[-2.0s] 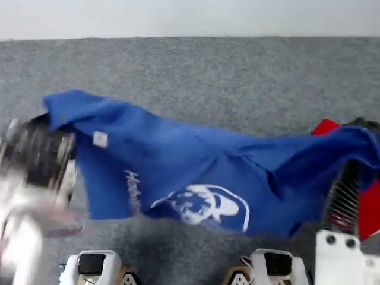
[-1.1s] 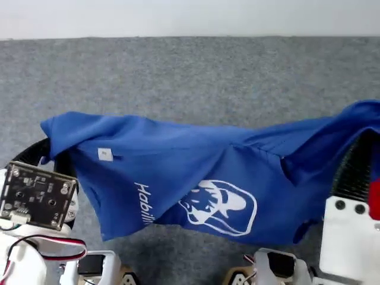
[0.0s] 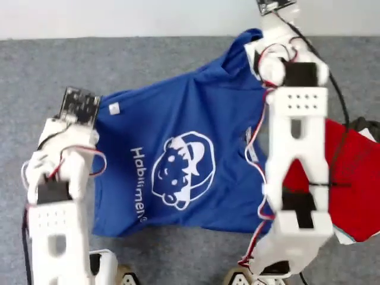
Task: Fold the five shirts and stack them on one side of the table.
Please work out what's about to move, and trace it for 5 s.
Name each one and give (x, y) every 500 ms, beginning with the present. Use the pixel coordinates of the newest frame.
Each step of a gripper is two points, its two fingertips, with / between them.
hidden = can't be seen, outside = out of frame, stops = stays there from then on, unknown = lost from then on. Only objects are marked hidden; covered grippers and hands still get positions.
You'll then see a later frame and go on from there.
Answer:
blue printed T-shirt: (191, 151) (186, 148) (183, 154) (183, 154) (183, 154) (183, 154) (183, 154) (183, 154) (183, 138) stops
left gripper: (95, 107)/(100, 109) (93, 98)/(99, 100) (90, 109)/(108, 107) (84, 118)/(103, 117) (82, 151)/(101, 151) (91, 209)/(108, 207) (96, 226)/(111, 226) (94, 217)/(100, 218) (88, 176)/(94, 176) (98, 169)/(104, 169) (105, 165)/(110, 166)
right gripper: (255, 50)/(261, 49) (248, 52)/(255, 52) (246, 80)/(263, 78) (255, 86)/(273, 84) (263, 124)/(280, 120) (257, 188)/(272, 182) (252, 217)/(265, 211) (255, 214)/(261, 212) (256, 170)/(262, 168) (249, 161)/(260, 156) (243, 162)/(258, 156)

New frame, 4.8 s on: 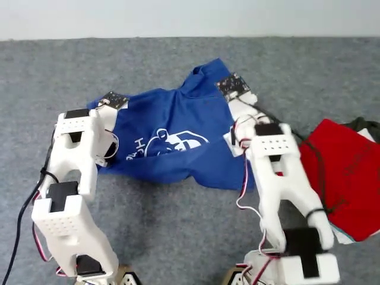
blue printed T-shirt: (182, 136) (182, 136) (182, 136) (183, 137) (183, 138) (181, 132) (180, 130) (180, 132) (180, 131) (180, 130) (179, 127)
left gripper: (104, 164)/(110, 165) (105, 165)/(110, 166) (105, 166)/(110, 167) (105, 170)/(111, 171) (106, 174)/(112, 175) (105, 166)/(112, 168) (105, 161)/(118, 159) (105, 171)/(124, 171) (108, 175)/(126, 177) (109, 169)/(119, 170) (100, 161)/(105, 161)
right gripper: (244, 155)/(258, 149) (242, 172)/(257, 166) (240, 189)/(256, 182) (244, 186)/(256, 181) (249, 179)/(256, 176) (254, 155)/(261, 152) (256, 145)/(262, 142) (257, 146)/(264, 143) (260, 146)/(266, 143) (260, 145)/(267, 142) (262, 136)/(269, 134)

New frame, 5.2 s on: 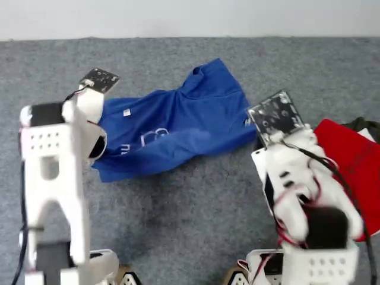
blue printed T-shirt: (179, 126) (186, 151) (186, 166) (185, 174) (185, 175) (184, 175) (188, 175) (186, 175) stops
left gripper: (94, 157)/(100, 157) (79, 160)/(85, 161) (73, 159)/(79, 160) (85, 155)/(91, 156) (91, 156)/(98, 156) (94, 160)/(102, 161) (119, 166)/(126, 167) (105, 163)/(112, 163) (90, 169)/(96, 169) (87, 183)/(93, 183) (99, 166)/(107, 164)
right gripper: (263, 130)/(270, 128) (279, 147)/(288, 145) (275, 153)/(283, 151) (262, 148)/(268, 146) (262, 149)/(268, 147) (259, 159)/(265, 157) (258, 163)/(264, 160) stops

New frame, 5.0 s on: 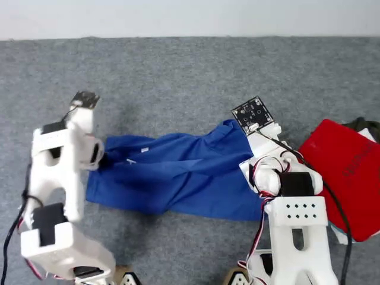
blue printed T-shirt: (183, 175) (184, 173) (184, 172) (186, 172) (187, 172) (186, 172) (185, 172) (185, 171) (186, 170) (187, 158) (187, 115)
left gripper: (99, 166)/(107, 164) (96, 155)/(106, 153) (94, 143)/(106, 141) (104, 145)/(121, 142) (106, 148)/(127, 145) (98, 154)/(118, 151) (90, 161)/(109, 157) (100, 154)/(109, 153) (107, 148)/(114, 148) (88, 122)/(94, 123) (39, 85)/(46, 86)
right gripper: (258, 163)/(264, 160) (258, 163)/(264, 160) (258, 163)/(264, 160) (254, 164)/(260, 161) (251, 164)/(258, 162) (251, 164)/(258, 162) (251, 164)/(258, 162) (251, 164)/(258, 162) (251, 164)/(258, 162) (266, 139)/(273, 137) (306, 78)/(314, 77)

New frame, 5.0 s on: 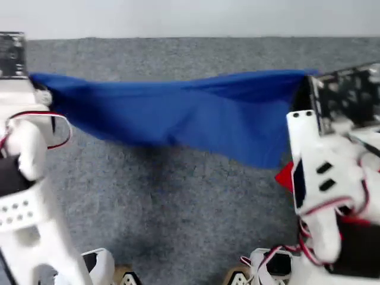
blue printed T-shirt: (187, 115) (178, 123) (181, 135) (196, 123) (185, 178) (175, 175) (168, 152) (164, 150) (163, 161) (162, 172) (161, 179)
left gripper: (39, 85)/(46, 86) (0, 34)/(0, 35) (0, 34)/(1, 36) (8, 28)/(14, 29) (2, 103)/(3, 104) (15, 105)/(18, 107) (34, 84)/(40, 85) (49, 84)/(56, 85) (62, 99)/(69, 99) (66, 119)/(73, 120) (62, 143)/(68, 144)
right gripper: (306, 78)/(314, 77) (359, 80)/(368, 81) (373, 84)/(379, 85) (369, 82)/(378, 82) (378, 149)/(379, 151) (337, 124)/(340, 124) (284, 70)/(291, 69) (256, 65)/(263, 63) (241, 88)/(248, 86) (230, 117)/(236, 115) (231, 160)/(237, 157)

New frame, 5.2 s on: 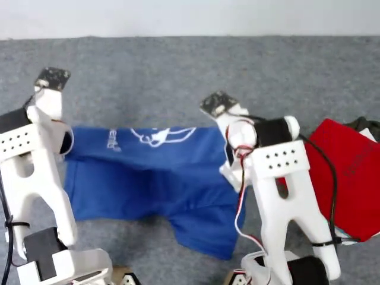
left gripper: (62, 151)/(68, 151) (63, 168)/(69, 169) (63, 183)/(69, 184) (65, 199)/(71, 199) (68, 208)/(76, 207) (57, 205)/(70, 203) (52, 200)/(69, 197) (62, 195)/(80, 191) (78, 184)/(97, 182) stops
right gripper: (233, 179)/(240, 176) (238, 203)/(244, 200) (237, 221)/(243, 218) (235, 231)/(241, 228) (233, 233)/(242, 228) (234, 227)/(248, 219) (244, 198)/(260, 191) (251, 167)/(268, 161) (229, 159)/(244, 154) (226, 159)/(240, 154) (227, 159)/(239, 154)

